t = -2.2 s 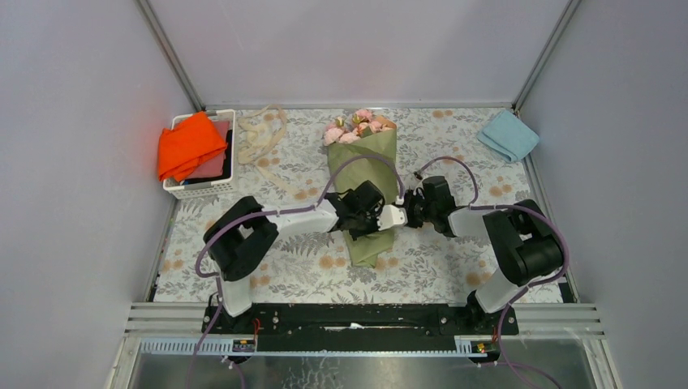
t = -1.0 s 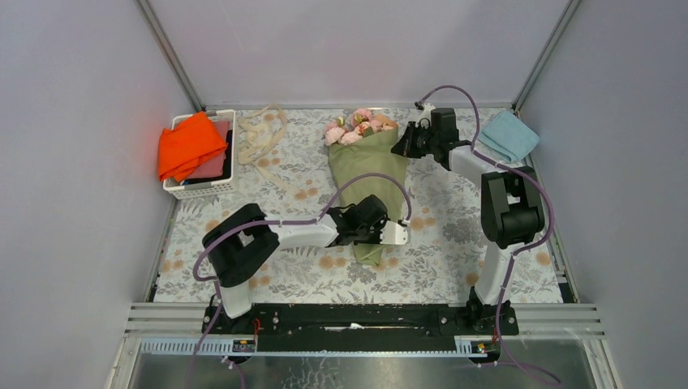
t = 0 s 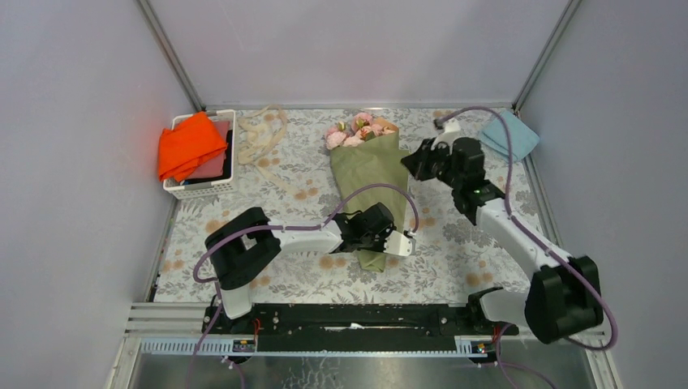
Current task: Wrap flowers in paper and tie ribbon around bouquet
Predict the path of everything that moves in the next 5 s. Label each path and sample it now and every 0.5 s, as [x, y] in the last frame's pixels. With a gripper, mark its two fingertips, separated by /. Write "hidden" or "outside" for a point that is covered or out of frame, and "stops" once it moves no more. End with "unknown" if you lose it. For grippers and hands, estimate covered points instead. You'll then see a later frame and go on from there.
robot's left gripper: [374, 234]/[373, 241] [371, 245]/[369, 255] [371, 267]/[369, 274] [363, 285]/[361, 289] [380, 264]/[380, 264] [379, 265]/[379, 265] [379, 264]/[379, 264] [370, 222]/[371, 242] [261, 152]/[279, 163] [254, 151]/[265, 158] [251, 158]/[251, 158]
robot's right gripper: [402, 161]/[402, 161] [383, 204]/[383, 204] [382, 202]/[382, 202] [383, 202]/[383, 202] [383, 201]/[383, 201] [395, 188]/[415, 191] [385, 185]/[395, 188] [388, 193]/[388, 193] stops

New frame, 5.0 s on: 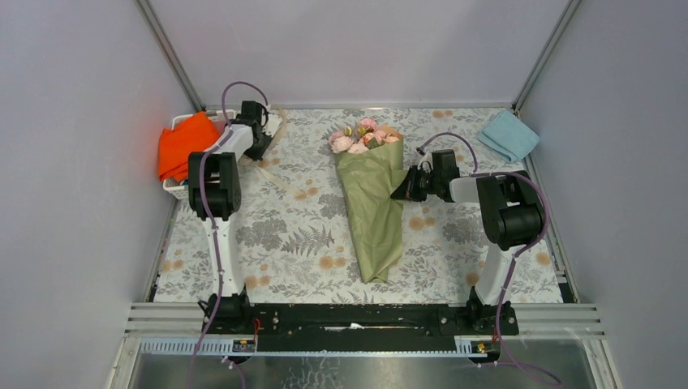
pink flower bouquet in green paper: [371, 190] [371, 190] [371, 190] [372, 190] [373, 190] [374, 190] [375, 190] [378, 190] [401, 188] stops
cream ribbon: [264, 145] [278, 181] [281, 184] [279, 193] [276, 215] [259, 215] [245, 219] [243, 219] [307, 230] [335, 244] [328, 243]
robot's left gripper: [251, 158]/[251, 158] [278, 129]/[278, 129] [303, 163]/[303, 163] [218, 149]/[218, 149] [154, 192]/[163, 199] [263, 167]/[282, 179] [319, 194]/[333, 208] [328, 202]/[328, 202] [387, 207]/[387, 207] [317, 225]/[317, 225] [343, 169]/[358, 190]
robot's right gripper: [392, 196]/[392, 196] [393, 195]/[393, 195] [394, 191]/[394, 191] [395, 191]/[395, 191] [395, 191]/[395, 191] [396, 191]/[396, 191] [396, 191]/[396, 191] [397, 191]/[397, 191] [423, 188]/[423, 188] stops

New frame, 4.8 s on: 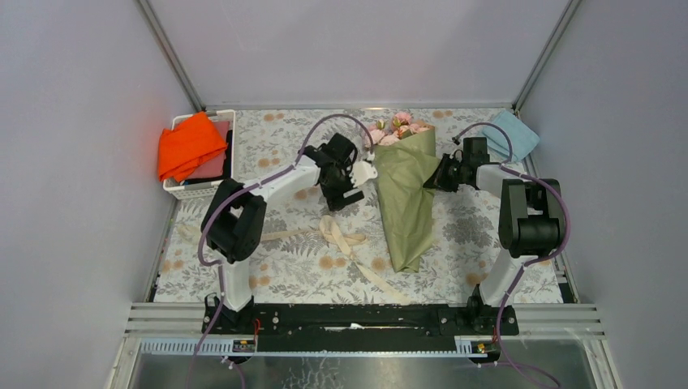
pink flower bouquet in green paper: [405, 185] [405, 187] [404, 187] [387, 176] [333, 180] [304, 216] [304, 215] [306, 214] [307, 214] [314, 212] [326, 210]
cream ribbon: [328, 243] [328, 243] [328, 243] [328, 244] [328, 247] [328, 249] [328, 249] [328, 249] [328, 249] [343, 239] [366, 224]
robot's left gripper: [330, 185]/[338, 208] [362, 179]/[382, 187] [380, 186]/[390, 185] [380, 173]/[380, 173] [317, 162]/[317, 162] [276, 212]/[295, 210] [317, 197]/[325, 205] [320, 229]/[326, 237] [321, 229]/[327, 238] [322, 228]/[327, 237] [342, 221]/[346, 232]
robot's right gripper: [424, 185]/[424, 185] [422, 190]/[422, 190] [416, 189]/[422, 193] [406, 179]/[406, 179] [339, 162]/[339, 162] [320, 208]/[320, 208] [321, 209]/[322, 209] [345, 187]/[355, 190] [360, 262]/[375, 257] [359, 261]/[359, 261] [439, 180]/[441, 181]

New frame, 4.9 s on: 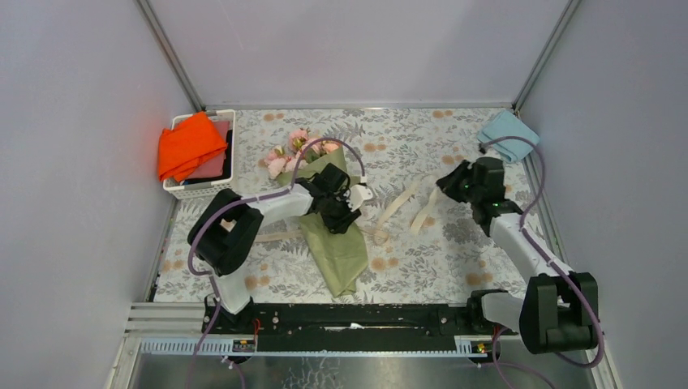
pink flower bouquet in green paper: [325, 210] [335, 210] [335, 210] [344, 212] [345, 212] [349, 211] [356, 210] [363, 210] stops
cream ribbon: [365, 224] [368, 227] [368, 227] [352, 234] [349, 235] [346, 223] [337, 191] [327, 158] [352, 198] [363, 217] [361, 216]
robot's left gripper: [340, 221]/[345, 232] [352, 224]/[355, 236] [352, 223]/[355, 236] [341, 208]/[347, 235] [190, 216]/[215, 217] [202, 233]/[216, 232] [226, 175]/[226, 175] [315, 47]/[315, 47] [367, 203]/[367, 203] stops
robot's right gripper: [437, 182]/[437, 182] [371, 172]/[391, 172] [337, 185]/[349, 183] [344, 189]/[344, 189] [355, 190]/[355, 190] [358, 188]/[358, 188] [370, 189]/[370, 189] [378, 190]/[378, 190] [380, 190]/[383, 190] [417, 181]/[440, 187] [434, 206]/[434, 206]

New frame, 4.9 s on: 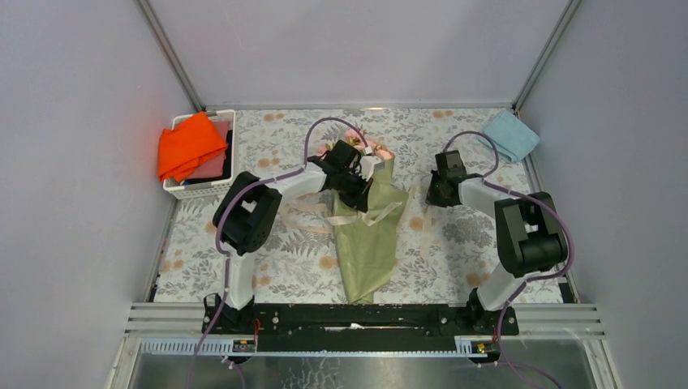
cream ribbon: [363, 217] [349, 210] [349, 217] [348, 216] [350, 211] [350, 217] stops
robot's left gripper: [365, 208]/[365, 208] [379, 188]/[379, 188] [382, 184]/[382, 184] [367, 125]/[367, 125] [393, 157]/[393, 157] [377, 159]/[377, 159] [375, 170]/[375, 170] [381, 174]/[381, 174] [371, 173]/[382, 186] [349, 202]/[355, 219] [345, 222]/[345, 222]
robot's right gripper: [431, 202]/[431, 202] [417, 190]/[417, 190] [331, 240]/[331, 240] [334, 233]/[334, 233] [345, 208]/[345, 208] [353, 214]/[359, 214] [371, 219]/[380, 215] [383, 190]/[394, 183] [383, 191]/[383, 191] stops

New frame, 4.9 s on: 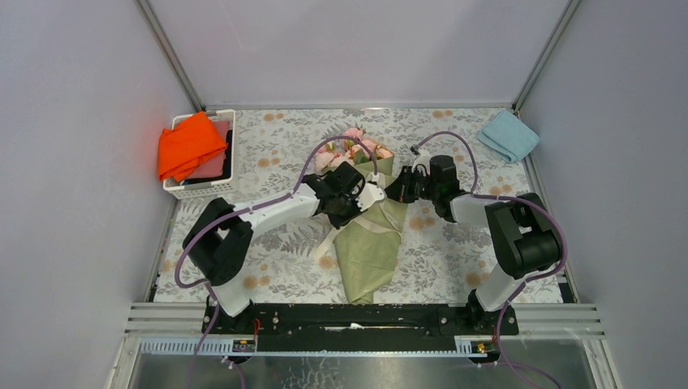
cream ribbon: [354, 219] [354, 213] [353, 208] [361, 201] [364, 204] [364, 205] [345, 204] [350, 201] [357, 214] [363, 228] [362, 230]
robot's left gripper: [344, 221]/[345, 224] [359, 179]/[359, 179] [341, 159]/[341, 159] [306, 175]/[315, 194] [351, 187]/[354, 215] [352, 204]/[352, 204] [355, 174]/[355, 174] [360, 181]/[360, 181] [357, 224]/[357, 224] [353, 235]/[353, 235] [346, 213]/[352, 239]
robot's right gripper: [382, 193]/[382, 193] [368, 205]/[368, 205] [374, 221]/[374, 221] [389, 188]/[389, 188] [387, 180]/[387, 180] [388, 177]/[388, 177] [369, 229]/[369, 229] [369, 193]/[371, 193] [379, 215]/[388, 215] [374, 200]/[387, 200] [380, 212]/[380, 212]

